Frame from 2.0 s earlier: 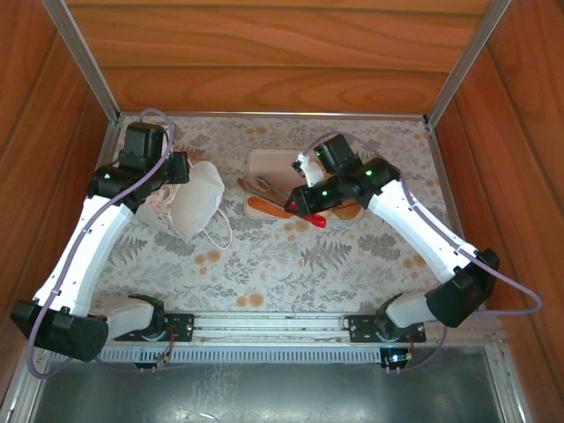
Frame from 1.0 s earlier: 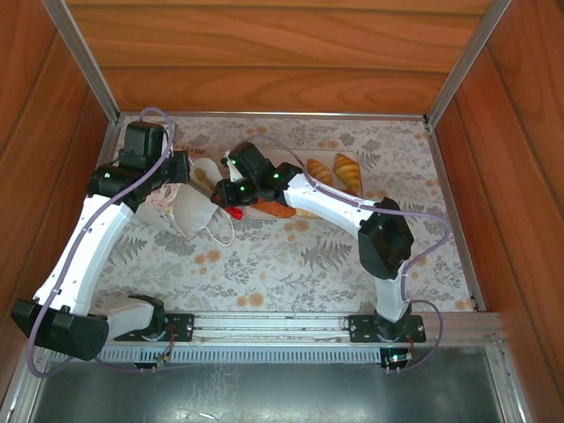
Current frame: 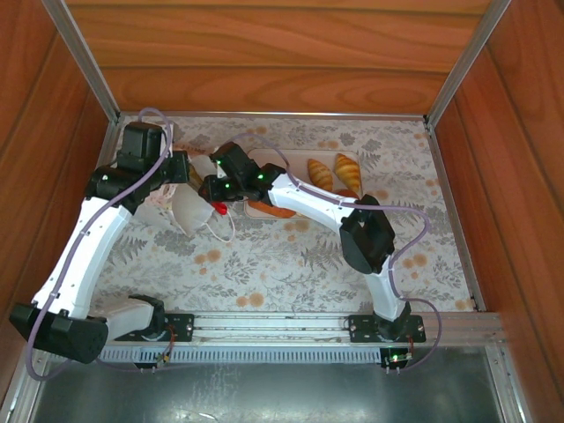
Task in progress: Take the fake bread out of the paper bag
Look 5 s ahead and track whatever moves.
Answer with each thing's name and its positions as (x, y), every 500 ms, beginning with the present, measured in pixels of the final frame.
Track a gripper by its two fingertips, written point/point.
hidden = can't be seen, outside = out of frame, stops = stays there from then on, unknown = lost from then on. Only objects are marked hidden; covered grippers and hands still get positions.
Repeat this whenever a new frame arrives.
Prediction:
red-handled metal tongs: (197, 186) (198, 187) (203, 195) (204, 198) (208, 201) (224, 205) (258, 207) (292, 203) (312, 195) (309, 194) (306, 194)
striped long bread: hidden hidden hidden hidden hidden (181, 183) (211, 177) (250, 167) (286, 158) (289, 163) (292, 169)
robot's right gripper: (200, 193)/(210, 193) (200, 195)/(208, 195) (205, 202)/(213, 201) (207, 207)/(214, 206) (208, 209)/(215, 208) (224, 214)/(230, 213) (256, 222)/(262, 220) (297, 215)/(304, 214) (312, 197)/(318, 200) (306, 192)/(311, 197) (303, 197)/(309, 204)

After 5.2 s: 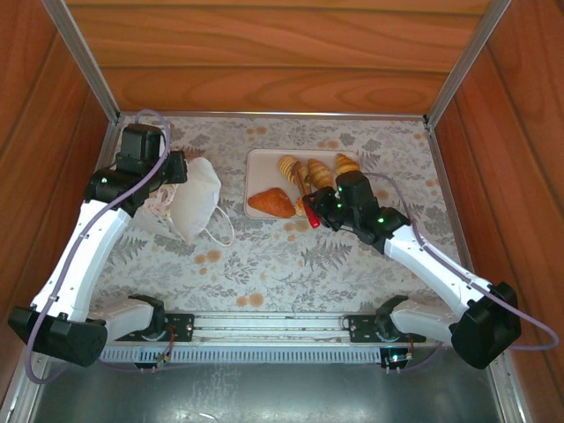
red-handled metal tongs: (305, 194) (308, 194) (311, 193) (312, 193) (313, 192) (316, 189) (315, 188) (302, 186) (269, 203) (235, 223) (209, 216)
robot's left gripper: (179, 160)/(179, 160) (179, 160)/(179, 160) (179, 159)/(179, 159) (179, 159)/(179, 159) (179, 159)/(179, 159) (179, 159)/(179, 159) (179, 159)/(179, 159) (178, 159)/(179, 159) (171, 159)/(172, 159) (167, 165)/(167, 165) (168, 167)/(168, 167)
robot's right gripper: (304, 198)/(311, 206) (315, 206)/(322, 213) (309, 200)/(318, 202) (311, 198)/(322, 196) (310, 198)/(320, 196) (317, 194)/(326, 192) (315, 192)/(325, 190) (306, 193)/(315, 192) (278, 210)/(285, 209) (248, 233)/(254, 230) (212, 221)/(220, 219)

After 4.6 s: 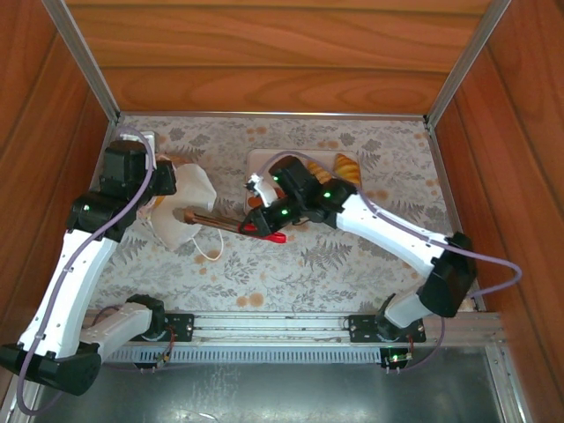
red-handled metal tongs: (229, 225) (203, 214) (183, 204) (181, 205) (181, 208) (185, 210) (196, 212) (207, 218) (216, 236) (220, 247) (220, 246)
oval golden bread roll: (153, 194) (153, 194) hidden hidden hidden hidden hidden (170, 197) (171, 197) hidden hidden
robot's left gripper: (166, 166)/(167, 166) (168, 167)/(169, 167) (171, 167)/(171, 167) (172, 167)/(172, 167) (175, 167)/(175, 167) (173, 167)/(173, 167) (167, 167)/(168, 167) (171, 168)/(171, 168) (180, 174)/(180, 174) (190, 183)/(190, 183) (190, 182)/(190, 182)
robot's right gripper: (240, 232)/(247, 229) (209, 221)/(217, 220) (183, 209)/(192, 210) (183, 211)/(195, 211) (178, 209)/(191, 210) (185, 211)/(191, 211) (214, 224)/(218, 224) (212, 222)/(220, 221) (229, 253)/(235, 248) (233, 258)/(242, 247) (231, 259)/(241, 246)

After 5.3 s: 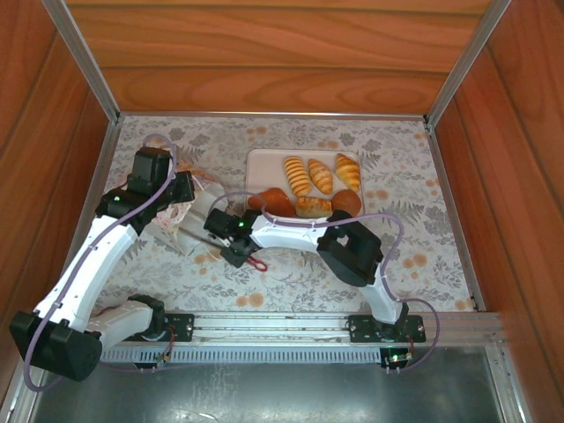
red-handled metal tongs: (220, 245) (213, 230) (204, 219) (194, 221) (194, 230) (196, 235) (197, 235) (201, 235) (204, 234) (211, 224) (203, 220)
robot's left gripper: (188, 181)/(188, 181) (185, 173)/(185, 173) (182, 171)/(182, 171) stops
robot's right gripper: (234, 257)/(242, 248) (221, 244)/(231, 238) (209, 231)/(221, 228) (193, 224)/(208, 222) (194, 224)/(206, 222) (205, 264)/(223, 250) (198, 258)/(216, 241) (202, 250)/(210, 243) (216, 250)/(224, 243) (222, 241)/(231, 237) (212, 237)/(219, 234)

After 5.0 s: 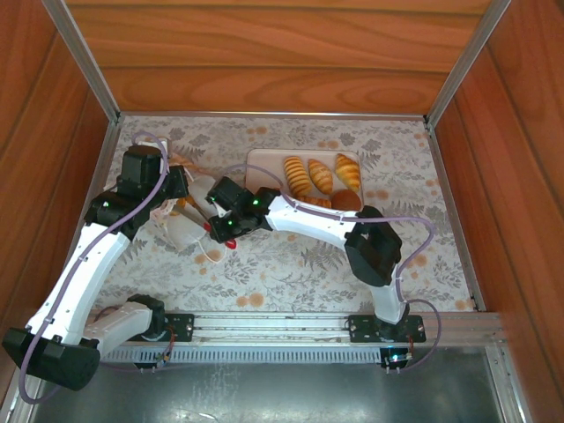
white paper bag: (167, 204) (169, 205) (171, 205) (167, 200) (164, 196) (159, 193) stops
red-handled metal tongs: (203, 220) (213, 223) (226, 228) (235, 228) (253, 231) (274, 219) (290, 196) (279, 194) (275, 194) (279, 189) (302, 181)
oval golden bread roll: (180, 202) (184, 205) (191, 209) (193, 206) (208, 204) (235, 184) (277, 165) (266, 165) (264, 169) stops
robot's right gripper: (212, 237)/(219, 234) (221, 232)/(227, 229) (239, 242)/(244, 239) (248, 242)/(253, 239) (267, 248)/(272, 245) (288, 237)/(293, 236) (295, 215)/(300, 215) (280, 210)/(286, 211) (272, 212)/(279, 214) (279, 206)/(289, 209) (300, 201)/(307, 203)

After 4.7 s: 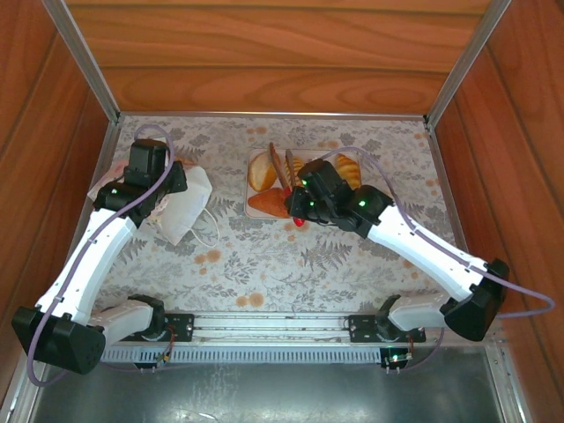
red-handled metal tongs: (286, 183) (312, 179) (343, 177) (377, 184) (397, 179) (400, 181) (398, 184) (394, 190) (392, 195) stops
robot's left gripper: (174, 170)/(174, 170) (175, 170)/(176, 170) (177, 169)/(177, 169) (177, 169)/(178, 169) (175, 168)/(175, 168) (175, 169)/(175, 169) (173, 172)/(173, 172) (173, 173)/(173, 173) (173, 173)/(174, 173) (171, 164)/(171, 164) (164, 156)/(165, 156)
robot's right gripper: (287, 201)/(296, 204) (312, 197)/(320, 200) (343, 196)/(348, 197) (375, 203)/(382, 206) (394, 198)/(402, 200) (390, 201)/(399, 202) (397, 200)/(404, 202) (383, 214)/(394, 218) (384, 216)/(401, 223) (365, 178)/(380, 185) (246, 216)/(261, 217)

